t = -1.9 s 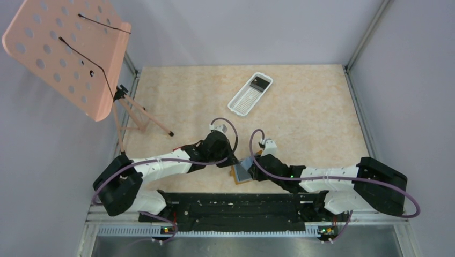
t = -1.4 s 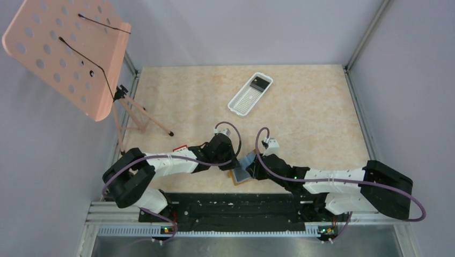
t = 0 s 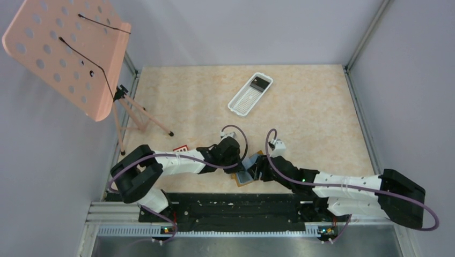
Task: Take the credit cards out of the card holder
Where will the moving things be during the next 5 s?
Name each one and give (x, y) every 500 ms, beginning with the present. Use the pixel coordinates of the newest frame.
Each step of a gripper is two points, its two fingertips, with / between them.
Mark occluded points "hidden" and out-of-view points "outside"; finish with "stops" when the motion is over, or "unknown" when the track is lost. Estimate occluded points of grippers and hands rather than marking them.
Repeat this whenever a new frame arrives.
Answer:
tan and blue card holder: (250, 168) (251, 168) (254, 167) (255, 165) (256, 163) (255, 161) (255, 160) (255, 159) (254, 158) (252, 156) (249, 155)
robot's left gripper: (244, 170)/(245, 170) (248, 168)/(248, 168) (250, 166)/(251, 166) (254, 163)/(254, 163) (255, 161)/(255, 161) (248, 156)/(249, 156) (234, 161)/(237, 161) (232, 163)/(237, 162) (235, 165)/(237, 164) stops
robot's right gripper: (248, 170)/(258, 169) (250, 167)/(263, 162) (254, 173)/(263, 159) (259, 174)/(265, 158) (261, 176)/(264, 162) (261, 168)/(263, 160) (260, 166)/(263, 159) (255, 175)/(257, 163) (252, 174)/(254, 162) (250, 171)/(251, 163) (249, 169)/(250, 164)

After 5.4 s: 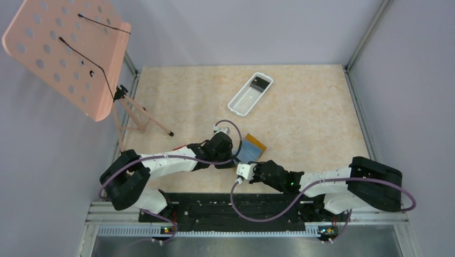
tan and blue card holder: (247, 153) (245, 151) (242, 149) (241, 148) (239, 148) (239, 147) (239, 147) (239, 148) (237, 150) (237, 154) (240, 159)
black credit card: hidden hidden hidden hidden (241, 143) (242, 143) (244, 143) (243, 144) (242, 146) (242, 150) (245, 156)
robot's left gripper: (234, 165)/(234, 165) (232, 166)/(232, 166) (229, 162)/(229, 162) (229, 154)/(229, 154) (233, 145)/(234, 144) (237, 143)/(237, 143) (239, 141)/(240, 141) (242, 146)/(242, 146) (239, 150)/(239, 150) (236, 151)/(237, 151) (232, 159)/(234, 158)
robot's right gripper: (249, 165)/(250, 162) (249, 160)/(250, 158) (246, 158)/(247, 156) (245, 155)/(246, 154) (245, 155)/(247, 152) (255, 140)/(263, 135) (250, 142)/(262, 136) (247, 141)/(257, 136) (245, 141)/(254, 137) (247, 149)/(248, 149) (252, 158)/(252, 158)

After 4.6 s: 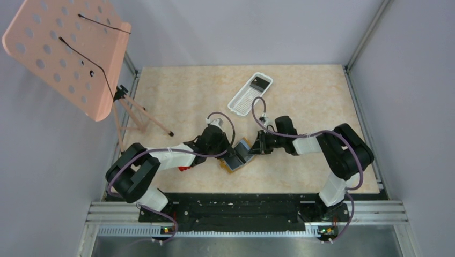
tan and blue card holder: (237, 155) (241, 159) (244, 160) stops
black credit card: (242, 151) (246, 156) (249, 158) stops
robot's left gripper: (234, 153)/(235, 152) (233, 159)/(236, 157) (238, 160)/(241, 159) (245, 161)/(248, 160) stops
robot's right gripper: (248, 153)/(249, 153) (251, 156)/(251, 156) (255, 160)/(255, 160) (262, 149)/(266, 150) (259, 149)/(261, 149) (257, 157)/(259, 158) stops

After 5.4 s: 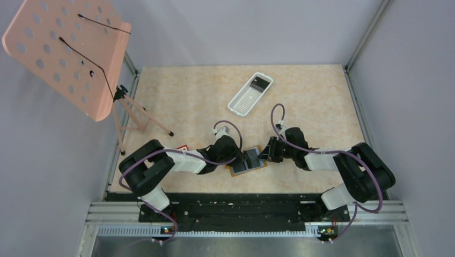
black credit card: (252, 158) (249, 159) (245, 160) (240, 160) (240, 158) (241, 148) (243, 147) (247, 143) (254, 130) (263, 107) (267, 83)
robot's left gripper: (246, 158)/(247, 158) (245, 160)/(245, 160) (240, 159)/(240, 159) (235, 159)/(235, 159) (234, 156)/(234, 156) (235, 147)/(235, 147) (237, 146)/(237, 146) (232, 146)/(236, 144) (225, 145)/(232, 146) (212, 139)/(230, 144) (200, 143)/(220, 151)
robot's right gripper: (258, 158)/(259, 158) (257, 157)/(259, 158) (259, 155)/(261, 156) (259, 143)/(262, 143) (255, 153)/(258, 144) (247, 161)/(251, 148) (248, 156)/(249, 150) (254, 147)/(254, 147) (252, 145)/(252, 145) (268, 111)/(268, 111) (269, 87)/(269, 87)

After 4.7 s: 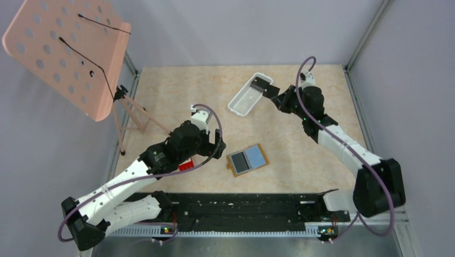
black credit card: (269, 90) (266, 79) (264, 81) stops
robot's left gripper: (205, 139)/(225, 145) (194, 141)/(215, 150) (176, 138)/(199, 145) stops
robot's right gripper: (273, 99)/(273, 99) (267, 79)/(267, 79) (262, 87)/(262, 87) (263, 85)/(263, 86) (262, 83)/(264, 85) (264, 81)/(266, 84) (266, 83)/(266, 83) (266, 82)/(266, 82) (265, 80)/(266, 83) (267, 81)/(269, 85) (269, 84)/(269, 84)

